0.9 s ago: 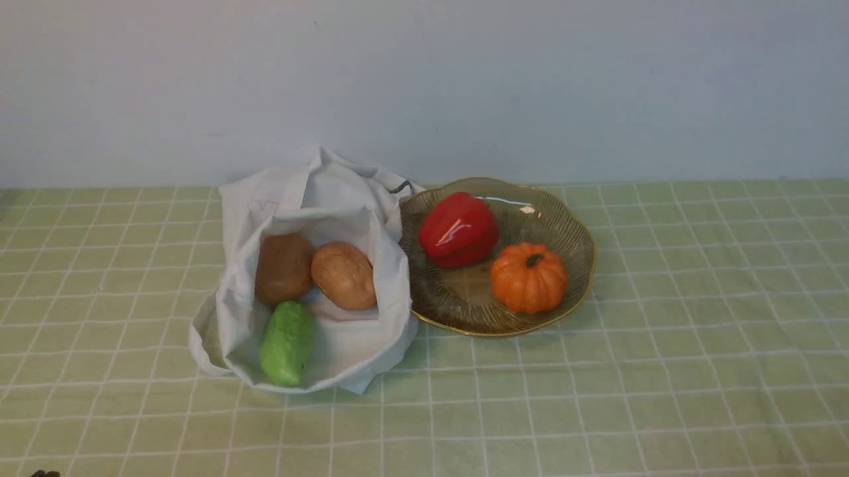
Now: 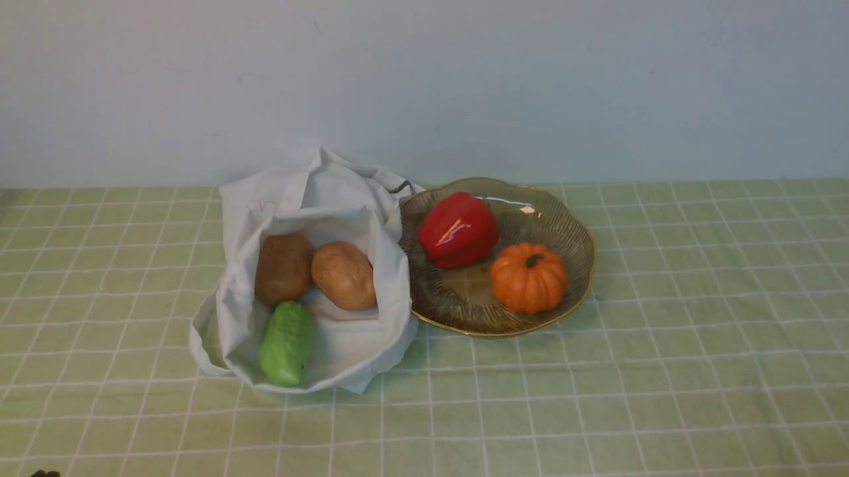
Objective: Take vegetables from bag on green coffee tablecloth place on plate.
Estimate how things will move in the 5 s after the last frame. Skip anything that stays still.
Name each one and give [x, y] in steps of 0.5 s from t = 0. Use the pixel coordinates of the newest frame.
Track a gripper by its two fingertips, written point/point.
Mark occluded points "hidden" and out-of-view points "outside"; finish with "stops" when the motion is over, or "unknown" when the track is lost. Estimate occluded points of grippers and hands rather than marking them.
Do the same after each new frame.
light brown potato: [344, 276] [344, 276] [344, 276] [344, 276] [344, 276] [344, 276] [344, 275] [344, 274] [345, 273] [342, 273] [326, 281]
dark brown potato: [283, 269] [283, 269] [283, 269] [283, 269] [283, 269] [283, 269] [282, 269] [280, 270] [279, 271] [275, 272] [263, 276]
robot's left gripper: outside outside outside [118, 469]/[118, 469] [55, 416]/[55, 416] [190, 419]/[190, 419] [291, 371]/[292, 371] [322, 279]/[360, 273] [328, 286]/[374, 276] [323, 286]/[367, 275] [295, 293]/[332, 289]

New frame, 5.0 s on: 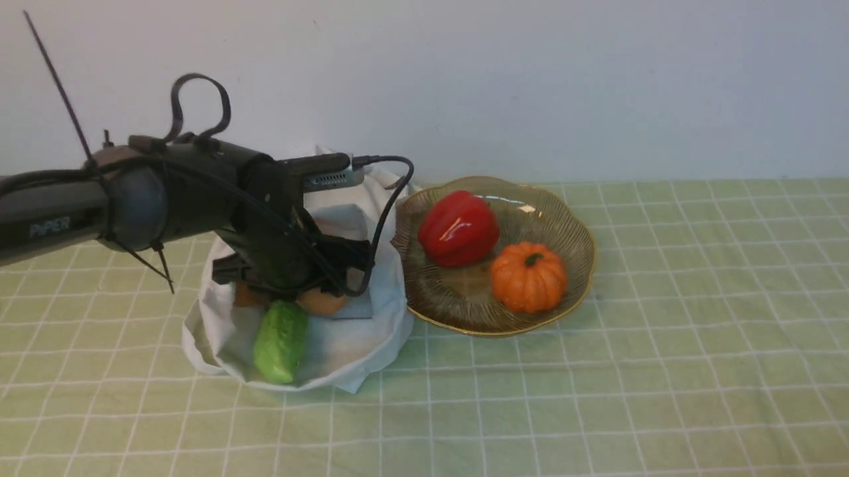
light brown potato: [326, 281] [349, 256] [452, 254] [455, 274] [459, 287] stops
dark brown potato: [263, 276] [293, 269] stops
robot's left gripper: [295, 293]/[332, 289] [322, 277]/[367, 279] [440, 252]/[479, 255] [449, 240]/[509, 249] [462, 153]/[498, 159] [402, 232]/[402, 232] [285, 381]/[285, 381] [261, 449]/[261, 449] [184, 457]/[184, 457] [66, 462]/[66, 462] outside

